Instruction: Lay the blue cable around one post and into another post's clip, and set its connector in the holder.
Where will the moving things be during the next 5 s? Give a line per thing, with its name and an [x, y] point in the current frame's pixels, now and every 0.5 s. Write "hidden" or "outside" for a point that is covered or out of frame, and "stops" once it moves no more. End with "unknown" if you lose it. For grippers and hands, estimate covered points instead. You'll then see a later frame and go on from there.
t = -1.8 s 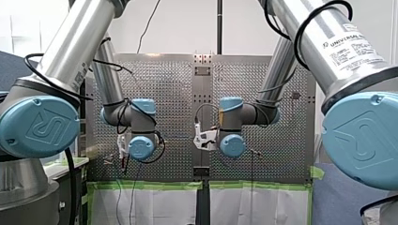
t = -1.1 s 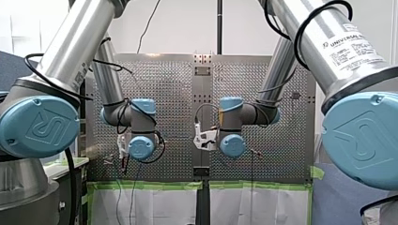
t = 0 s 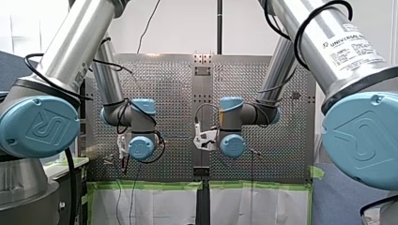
blue cable: [134, 183] [134, 183] [134, 183] [133, 187] [129, 189] [132, 187] [133, 182] [134, 176] [133, 169] [127, 160] [118, 154]
robot's left gripper: [156, 137] [156, 137] [156, 137] [155, 142] [154, 142] [156, 136] [157, 120] [148, 106] [139, 95] [127, 77] [119, 55]
robot's right gripper: [216, 133] [216, 133] [216, 133] [211, 138] [210, 148] [209, 141] [207, 118] [204, 91] [201, 61] [197, 48] [192, 49]

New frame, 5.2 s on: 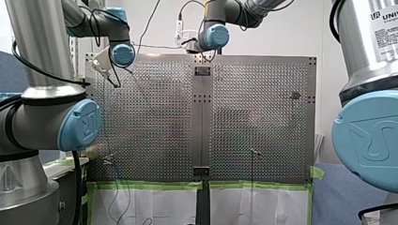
blue cable: [114, 153] [116, 149] [119, 147] [129, 143] [122, 140] [119, 139] [118, 139] [121, 137] [126, 135] [129, 132] [130, 128]
robot's left gripper: [115, 48] [111, 50] [111, 48] [108, 52] [107, 60] [109, 65] [113, 75] [118, 77] [119, 80] [122, 82] [123, 85]
robot's right gripper: [191, 46] [185, 43] [182, 42] [178, 47] [178, 54] [180, 62] [187, 68] [194, 71] [196, 78] [203, 87] [209, 96]

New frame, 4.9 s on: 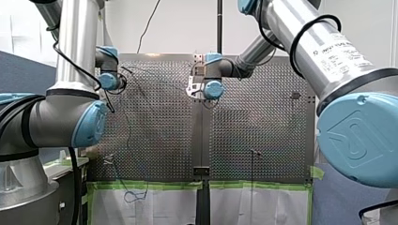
blue cable: [129, 129] [130, 124] [136, 120] [144, 116] [154, 114] [162, 114] [164, 115] [167, 116] [167, 117] [166, 118] [166, 121]
robot's left gripper: [122, 83] [123, 86] [124, 86] [124, 86] [124, 86] [125, 86] [126, 86] [126, 87] [124, 87] [128, 87] [138, 88]
robot's right gripper: [206, 94] [219, 103] [231, 120] [247, 149] [265, 175] [280, 198] [292, 214] [303, 221] outside outside outside

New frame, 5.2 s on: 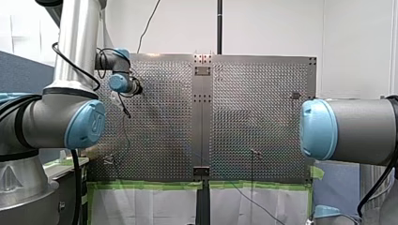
blue cable: [166, 122] [166, 125] [167, 127] [165, 128] [163, 129] [159, 129] [157, 128] [155, 128] [154, 127] stops
robot's left gripper: [140, 90] [142, 102] [143, 100] [134, 90] [124, 82] [121, 74] [121, 66] [121, 54] [126, 59] [126, 60] [121, 67]
robot's right gripper: outside outside outside outside [317, 220] [315, 216] [312, 212] [313, 198] [307, 183] [304, 180] [302, 180]

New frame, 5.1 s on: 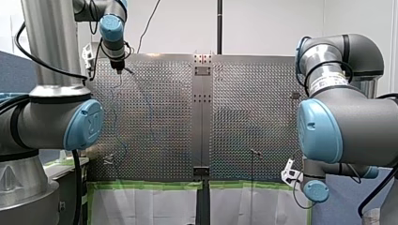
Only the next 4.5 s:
robot's left gripper: [119, 68] [113, 67] [113, 66] [119, 69] [137, 82] [149, 99] [161, 108] [180, 120] [195, 131] [216, 132]
robot's right gripper: [302, 180] [302, 180] [302, 180] [301, 180] [299, 179] [295, 179] [292, 175] [292, 165] stops

